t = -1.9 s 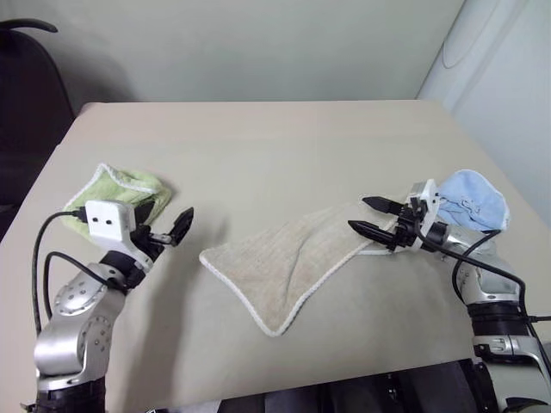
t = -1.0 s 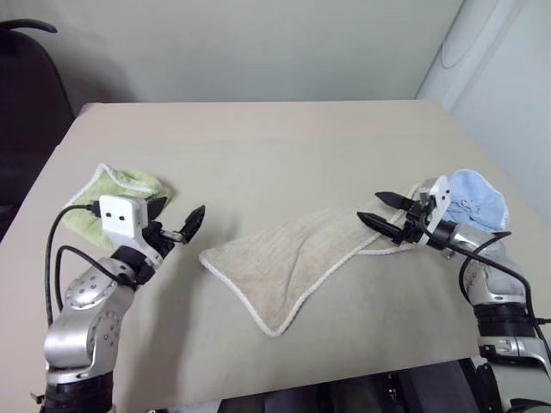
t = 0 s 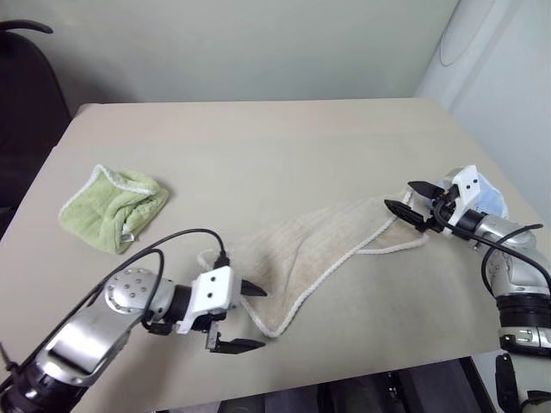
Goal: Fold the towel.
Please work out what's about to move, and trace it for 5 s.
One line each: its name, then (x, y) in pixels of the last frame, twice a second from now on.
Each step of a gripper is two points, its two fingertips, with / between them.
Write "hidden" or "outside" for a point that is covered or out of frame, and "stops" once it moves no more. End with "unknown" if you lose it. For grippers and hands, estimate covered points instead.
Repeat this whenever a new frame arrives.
beige towel: (303, 253) (303, 253) (303, 251) (301, 249) (301, 250) (301, 247) (301, 244) (301, 242) (299, 240) (300, 238) (303, 235)
left gripper: (267, 294)/(265, 344) (286, 310)/(282, 345) (282, 312)/(283, 323) (272, 292)/(270, 325) (273, 295)/(269, 338) (271, 291)/(270, 314) (270, 286)/(271, 293) (263, 288)/(264, 295) (261, 285)/(262, 290) (253, 279)/(254, 284) (242, 264)/(244, 269)
right gripper: (407, 182)/(384, 200) (407, 182)/(384, 201) (413, 177)/(388, 191) (417, 179)/(392, 188) (414, 182)/(391, 190) (401, 190)/(388, 192) (383, 194)/(380, 192) (405, 182)/(388, 188) (414, 165)/(397, 193) (403, 164)/(397, 195) (398, 179)/(397, 188)

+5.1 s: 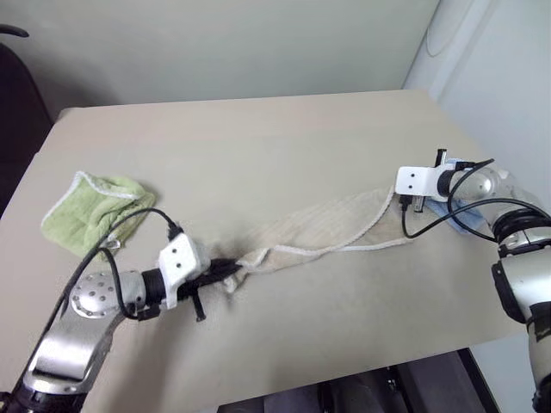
beige towel: (304, 234) (287, 154) (273, 138) (272, 207) (269, 228) (262, 223) (260, 222) (260, 222) (259, 221) (253, 222) (249, 221)
left gripper: (240, 261)/(242, 266) (182, 124)/(185, 128) (153, 129)/(158, 132) (152, 222)/(155, 226) (156, 241)/(160, 244) (164, 223)/(167, 225) (148, 213)/(175, 226) (116, 194)/(154, 206) (174, 204)/(204, 231) (209, 218)/(232, 248) (217, 221)/(240, 252)
right gripper: (398, 182)/(397, 187) (407, 115)/(406, 118) (416, 106)/(415, 109) (405, 197)/(403, 200) (393, 196)/(391, 200) (365, 179)/(363, 182) (377, 171)/(360, 185) (392, 160)/(372, 165) (384, 204)/(373, 187) (362, 213)/(351, 193) (355, 204)/(344, 184)

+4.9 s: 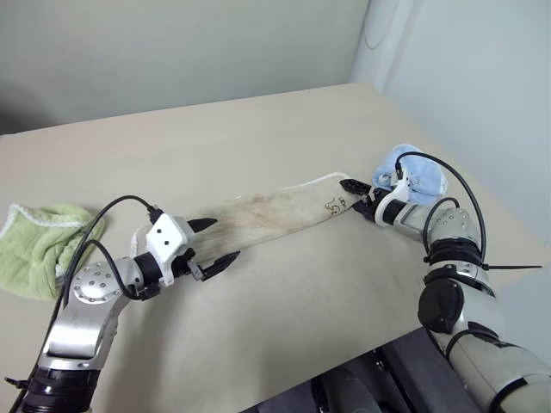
beige towel: (246, 222) (260, 219) (271, 217) (255, 224) (251, 225) (256, 225) (265, 223) (273, 223) (275, 220) (265, 205) (294, 203)
left gripper: (217, 220)/(240, 251) (218, 222)/(242, 252) (221, 218)/(244, 249) (222, 218)/(246, 248) (217, 216)/(242, 246) (190, 217)/(219, 229) (188, 230)/(211, 226) (201, 239)/(216, 224) (211, 228)/(215, 220) (202, 182)/(203, 177) (302, 189)/(305, 188)
right gripper: (352, 206)/(339, 182) (365, 192)/(362, 187) (366, 177)/(363, 174) (298, 215)/(295, 217) (303, 192)/(299, 199) (310, 209)/(308, 212) (313, 203)/(312, 205) (314, 183)/(313, 185) (318, 168)/(316, 169) (325, 162)/(322, 164) (335, 158)/(333, 160)

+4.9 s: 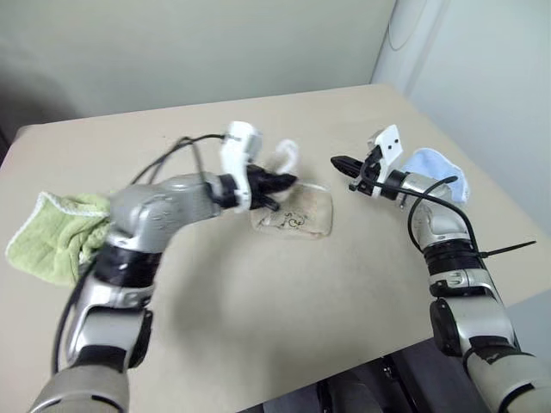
beige towel: (290, 201) (307, 211) (305, 212) (303, 212) (301, 212) (298, 212) (291, 212) (331, 177) (393, 171) (425, 171) (418, 168)
left gripper: (294, 180)/(297, 177) (333, 228)/(336, 231) (314, 221)/(316, 223) (294, 214)/(297, 216) (246, 208)/(249, 210) (193, 216)/(196, 218) (207, 212)/(210, 214) (218, 215)/(221, 217) (227, 215)/(230, 217) (227, 217)/(230, 219) (202, 206)/(206, 208)
right gripper: (332, 157)/(331, 160) (347, 158)/(344, 161) (332, 184)/(329, 187) (316, 210)/(314, 213) (330, 208)/(326, 206) (331, 213)/(326, 205) (306, 211)/(303, 206) (347, 169)/(343, 165) (407, 178)/(404, 173) (441, 178)/(439, 173) (448, 150)/(427, 155)

